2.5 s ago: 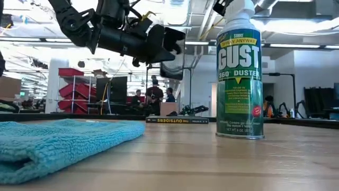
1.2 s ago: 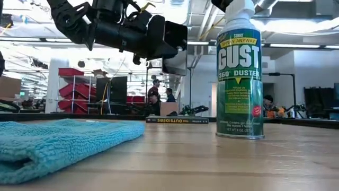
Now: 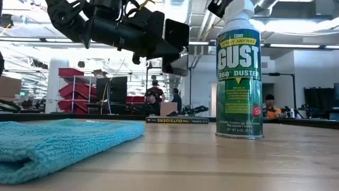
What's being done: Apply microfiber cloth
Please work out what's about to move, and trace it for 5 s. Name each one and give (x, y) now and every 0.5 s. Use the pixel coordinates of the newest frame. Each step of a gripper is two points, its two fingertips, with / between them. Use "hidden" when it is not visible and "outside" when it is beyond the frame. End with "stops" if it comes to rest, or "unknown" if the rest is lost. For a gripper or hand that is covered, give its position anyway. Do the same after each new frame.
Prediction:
black smartphone: (176, 48) (178, 52) (179, 54) (179, 54) (175, 46) (150, 41) (142, 39) (137, 31) (135, 28) stops
Gust air duster can: (239, 71) (239, 71) (238, 71) (238, 71) (238, 71) (238, 71) (238, 71) (238, 71) (238, 71) (235, 72) (228, 73)
left gripper: (180, 51)/(176, 49) (182, 56)/(178, 53) (184, 57)/(179, 55) (183, 58)/(179, 55) (179, 50)/(174, 48) (153, 46)/(149, 43) (144, 43)/(140, 41) (139, 36)/(136, 34) (136, 34)/(133, 32) (135, 34)/(132, 32) (134, 34)/(131, 32)
right gripper: (234, 0)/(215, 12) (234, 0)/(215, 12) (234, 0)/(215, 12) (234, 0)/(215, 12) (235, 0)/(214, 5) outside outside (301, 0)/(286, 19) (272, 6)/(277, 28) (241, 27)/(256, 52) (229, 62)/(237, 63)

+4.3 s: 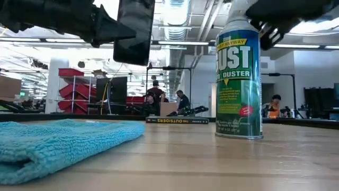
black smartphone: (135, 28) (133, 29) (130, 32) (123, 39) (118, 43) (116, 40) (113, 34) (111, 33) (110, 31) (107, 30) (104, 32)
Gust air duster can: (238, 71) (231, 72) (222, 76) (206, 76) (170, 86) (138, 108) stops
left gripper: (136, 34)/(133, 32) (134, 34)/(131, 32) (131, 36)/(128, 34) (125, 43)/(122, 41) (120, 49)/(117, 47) (117, 46)/(115, 44) (114, 40)/(111, 38) (113, 39)/(111, 37) (112, 37)/(110, 35) (108, 35)/(106, 34) (105, 38)/(103, 36)
right gripper: (246, 14)/(264, 48) (234, 48)/(245, 58) (221, 67)/(231, 64) (203, 54)/(224, 65) (185, 42)/(214, 71) (188, 57)/(212, 77) (190, 66)/(213, 77) (177, 68)/(205, 74) (171, 70)/(199, 72) (170, 71)/(190, 70) (177, 82)/(186, 81)

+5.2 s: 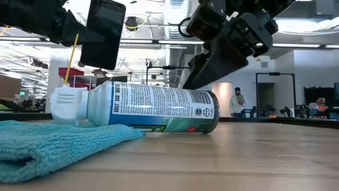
black smartphone: (103, 33) (105, 36) (105, 37) (105, 37) (105, 37) (105, 37) (105, 37) stops
Gust air duster can: (137, 107) (137, 108) (138, 107) (138, 107) (138, 107) (138, 107) (133, 107) (127, 108) (130, 108) (151, 108) (160, 108)
blue microfiber cloth: (56, 144) (54, 144) (51, 145) (51, 145) (51, 145) (51, 145) (49, 145) (48, 143) (48, 143) (50, 144) (51, 145)
left gripper: (105, 39)/(103, 37) (107, 42)/(105, 40) (108, 44)/(105, 41) stops
right gripper: (183, 89)/(186, 89) (197, 95)/(185, 94) (197, 60)/(178, 73) (191, 68)/(174, 79) (184, 77)/(171, 85) (178, 85)/(167, 91) (171, 92)/(163, 91) (162, 89)/(158, 87) (160, 81)/(157, 80) (197, 76)/(180, 85) (203, 75)/(187, 86)

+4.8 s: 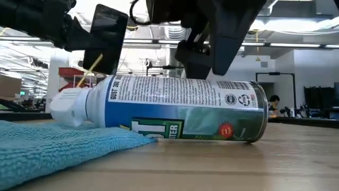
black smartphone: (105, 40) (106, 40) (106, 39) (105, 37) (99, 31) (99, 32) (99, 33) (98, 34) stops
Gust air duster can: (164, 108) (155, 108) (130, 96) (121, 68) (188, 0) (223, 40) (233, 71) (221, 80) (221, 81) (224, 76) (224, 75)
left gripper: (108, 46)/(105, 44) (108, 46)/(106, 44) (108, 46)/(106, 43) (107, 43)/(105, 41) (102, 35)/(100, 33) (102, 36)/(99, 34) (101, 37)/(99, 35) (101, 39)/(98, 37) stops
right gripper: (219, 74)/(194, 88) (180, 76)/(177, 85) (147, 98)/(151, 95) (126, 97)/(136, 86) (173, 6)/(183, 0) (203, 47)/(214, 44) (211, 77)/(223, 76) (199, 85)/(211, 86) (201, 97)/(213, 97) (204, 104)/(216, 103) (202, 93)/(214, 94)

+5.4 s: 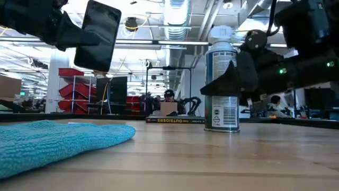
black smartphone: (97, 36) (98, 36) (99, 37) (100, 37) (101, 36) (101, 35) (101, 33) (101, 29) stops
Gust air duster can: (222, 81) (227, 81) (233, 82) (236, 82) stops
left gripper: (100, 41)/(97, 39) (101, 42)/(98, 40) (102, 43)/(99, 40) (103, 43)/(100, 41) (103, 42)/(101, 40) (103, 41)/(101, 39) (103, 38)/(100, 36) (103, 34)/(100, 32) stops
right gripper: (200, 91)/(213, 92) (213, 69)/(237, 73) (226, 47)/(260, 54) (208, 30)/(249, 44) (167, 19)/(207, 38) (146, 27)/(186, 33) (113, 56)/(156, 49) (97, 67)/(143, 54) (80, 76)/(135, 66) (69, 123)/(109, 118) (69, 135)/(94, 129)

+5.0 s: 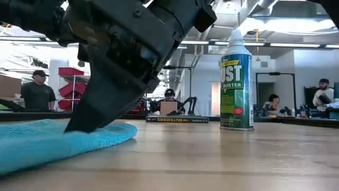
black smartphone: (100, 30) (99, 30) (99, 30) hidden hidden (105, 24) (105, 27) (105, 29) (105, 32) (104, 33) (105, 24)
blue microfiber cloth: (52, 141) (56, 98) (70, 37) (85, 26) (92, 15) (99, 3) (97, 6) (95, 10) (93, 13) (88, 18) (105, 4)
left gripper: (102, 35)/(99, 33) (101, 35)/(99, 33) (101, 30)/(99, 29) (103, 24)/(100, 25) (105, 23)/(102, 25) (107, 23)/(105, 26) (107, 25)/(105, 29) (107, 28)/(105, 31) (107, 30)/(105, 34) (106, 31)/(104, 36) (107, 23)/(105, 26)
right gripper: (69, 135)/(94, 129) (84, 82)/(93, 81) (93, 10)/(101, 10) (101, 7)/(109, 7) (103, 3)/(111, 3) (105, 0)/(112, 0) (103, 3)/(111, 3) (102, 5)/(109, 5) (101, 8)/(108, 8) (98, 14)/(105, 14) (110, 0)/(118, 0)

